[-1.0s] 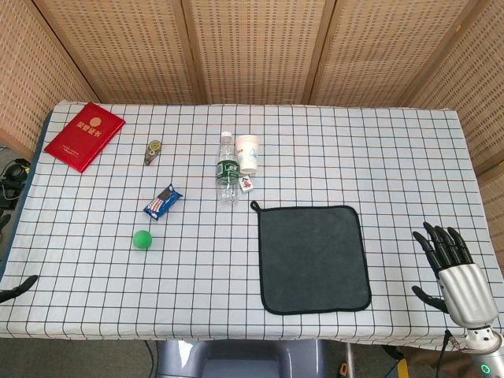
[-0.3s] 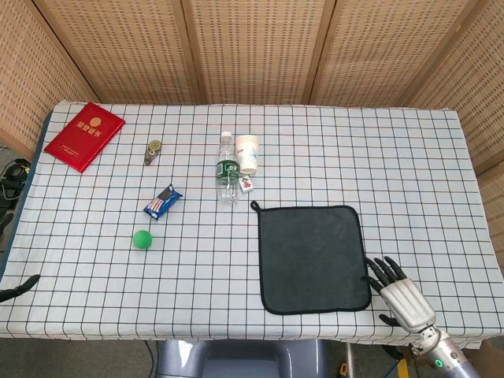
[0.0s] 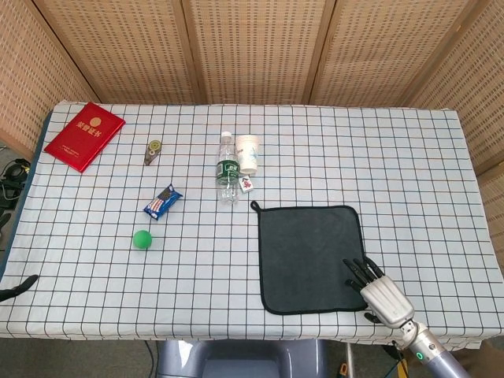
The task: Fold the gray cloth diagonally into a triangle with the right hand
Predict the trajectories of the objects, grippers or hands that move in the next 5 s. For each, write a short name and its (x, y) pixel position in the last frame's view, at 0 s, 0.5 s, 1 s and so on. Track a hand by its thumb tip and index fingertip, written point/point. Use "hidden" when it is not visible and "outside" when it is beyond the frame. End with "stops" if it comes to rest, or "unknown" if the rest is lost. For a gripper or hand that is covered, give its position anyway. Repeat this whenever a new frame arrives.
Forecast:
gray cloth with yellow underside: (312, 259) (312, 259) (312, 259) (312, 259) (312, 259) (311, 259) (308, 257) (302, 253) (297, 248) (294, 245) (293, 243)
left robot hand: (38, 276)/(10, 215) (39, 276)/(11, 214) (40, 276)/(13, 214) (41, 276)/(15, 214) (42, 277)/(16, 215) (42, 277)/(17, 215) (43, 276)/(18, 214) (41, 272)/(17, 210) (39, 268)/(15, 207) (38, 266)/(14, 205) (36, 265)/(12, 204)
right robot hand: (365, 314)/(346, 281) (368, 311)/(349, 279) (366, 306)/(349, 275) (362, 298)/(350, 275) (361, 293)/(354, 279) (358, 292)/(353, 280) (342, 277)/(336, 263) (313, 249)/(307, 235) (290, 230)/(283, 216) (277, 219)/(271, 205) (272, 217)/(266, 204)

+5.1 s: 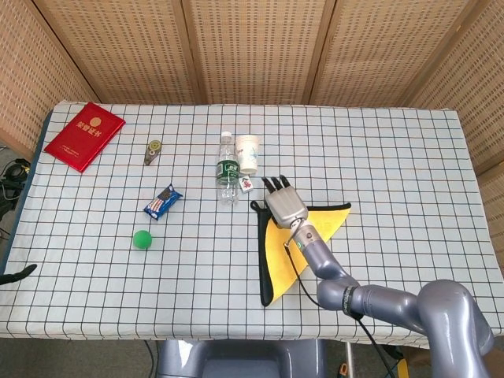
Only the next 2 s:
left robot hand: (36, 265)/(12, 204) (35, 265)/(11, 204) (35, 265)/(9, 204) (39, 267)/(16, 206) (44, 272)/(22, 209)
right robot hand: (271, 217)/(265, 204) (267, 214)/(261, 203) (270, 220)/(252, 181) (304, 214)/(286, 169) (374, 241)/(367, 190)

